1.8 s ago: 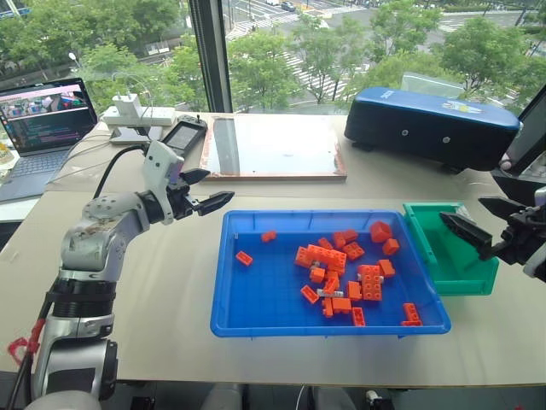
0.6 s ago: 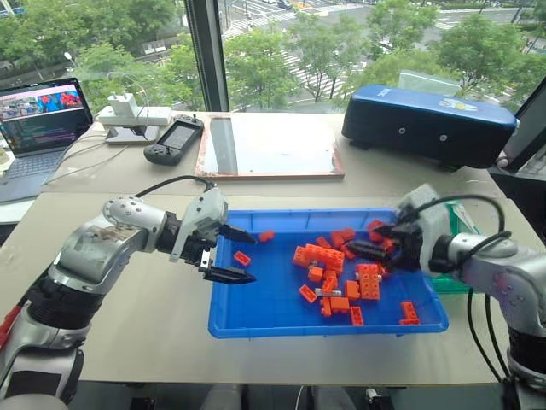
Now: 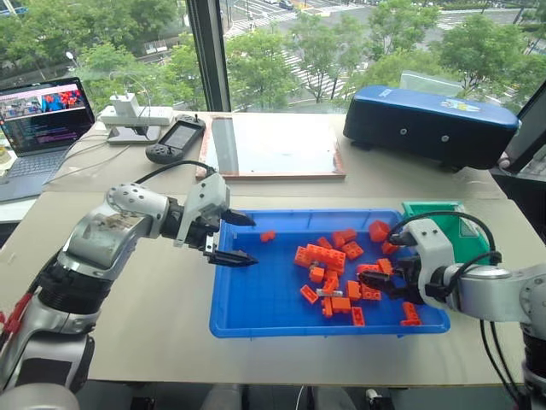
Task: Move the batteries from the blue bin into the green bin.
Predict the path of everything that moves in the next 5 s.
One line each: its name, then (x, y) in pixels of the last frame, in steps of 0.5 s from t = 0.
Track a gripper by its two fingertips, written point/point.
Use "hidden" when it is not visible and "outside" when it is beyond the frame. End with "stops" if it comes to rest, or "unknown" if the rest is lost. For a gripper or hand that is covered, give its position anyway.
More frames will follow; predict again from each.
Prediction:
silver battery: hidden (366, 277) (368, 283) hidden hidden hidden (372, 290) (372, 290) (374, 290) (375, 291) (377, 294)
large orange brick: (369, 282) (367, 281) (373, 293) (373, 293) (373, 293) (374, 293) (381, 266) (375, 231) (372, 240) (369, 248) (369, 248)
left gripper: (256, 224)/(258, 261) (255, 219)/(259, 255) (255, 219)/(259, 255) (259, 219)/(264, 255) (259, 219)/(264, 255) (258, 219)/(262, 255) (256, 223)/(259, 260) (254, 226)/(258, 262) (262, 228)/(264, 264) (270, 229)/(271, 266) (269, 227)/(270, 265)
right gripper: (386, 241)/(357, 276) (373, 225)/(359, 266) (370, 210)/(359, 248) (369, 283)/(350, 302) (372, 268)/(352, 284) (375, 278)/(356, 294) (386, 250)/(367, 266) (377, 216)/(361, 228) (375, 244)/(361, 267) (373, 272)/(362, 307) (373, 286)/(367, 299)

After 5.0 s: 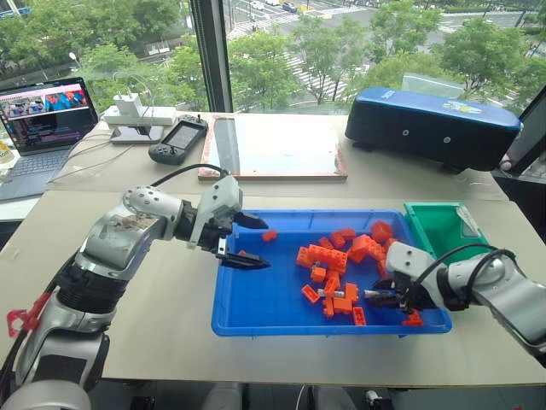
silver battery: (377, 294) (440, 224) (445, 225) hidden (432, 245) (432, 245) (432, 245) (432, 245) (432, 245) (432, 245) hidden
small orange brick: (352, 292) (352, 292) (352, 292) (352, 292) (352, 292) (352, 292) (352, 292) (352, 291) (352, 290) (350, 292) (381, 236)
left gripper: (269, 227)/(270, 265) (275, 219)/(280, 256) (281, 210)/(287, 247) (280, 207)/(286, 243) (278, 208)/(284, 243) (278, 207)/(284, 243) (278, 207)/(284, 243) (278, 206)/(284, 243) (280, 207)/(286, 243) (277, 206)/(284, 243) (275, 208)/(282, 245)
right gripper: (373, 286)/(367, 299) (419, 208)/(415, 218) (444, 190)/(433, 207) (405, 218)/(390, 247) (366, 260)/(352, 293) (360, 278)/(349, 303) (357, 278)/(349, 299) (352, 277)/(345, 299) (351, 272)/(342, 294) (351, 282)/(345, 301) (383, 225)/(375, 246)

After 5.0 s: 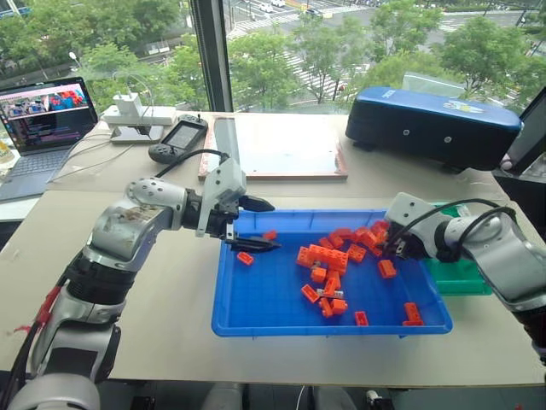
silver battery: (329, 293) (329, 293) (329, 293) (329, 293) (329, 295) (356, 269) (430, 228) (447, 231) hidden hidden hidden
long orange brick assembly: (321, 258) (321, 258) (321, 258) (321, 258) (321, 258) (321, 258) (321, 258) (321, 258) (319, 254) (317, 246) (315, 239)
right gripper: (383, 225)/(375, 246) (367, 240)/(354, 267) (354, 265)/(344, 283) (346, 284)/(340, 294) (337, 290)/(331, 299) (363, 264)/(356, 273) (436, 226)/(430, 233) (421, 208)/(407, 229) (374, 211)/(359, 237) (354, 220)/(343, 240) (334, 230)/(327, 242)

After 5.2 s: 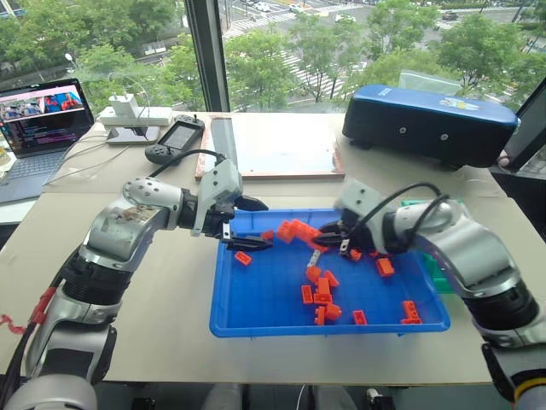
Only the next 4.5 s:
silver battery: (314, 259) hidden (312, 258) (312, 258) (312, 259) (330, 217) (449, 208) (446, 250) (448, 272) (456, 276)
long orange brick assembly: (303, 234) (269, 257) (269, 257) (269, 257) (269, 257) (271, 256) stops
left gripper: (269, 208)/(273, 244) (261, 208)/(268, 243) (265, 208)/(272, 243) (267, 208)/(273, 243) (268, 205)/(276, 240) (269, 203)/(276, 239) (273, 196)/(282, 231) (261, 180)/(274, 214) (229, 166)/(251, 193) (202, 173)/(229, 195)
right gripper: (318, 229)/(311, 239) (281, 242)/(272, 261) (321, 230)/(304, 254) (319, 239)/(301, 266) (318, 248)/(301, 272) (332, 206)/(321, 225) (443, 194)/(430, 214) (456, 189)/(433, 212) (460, 174)/(423, 191) (438, 197)/(403, 210)

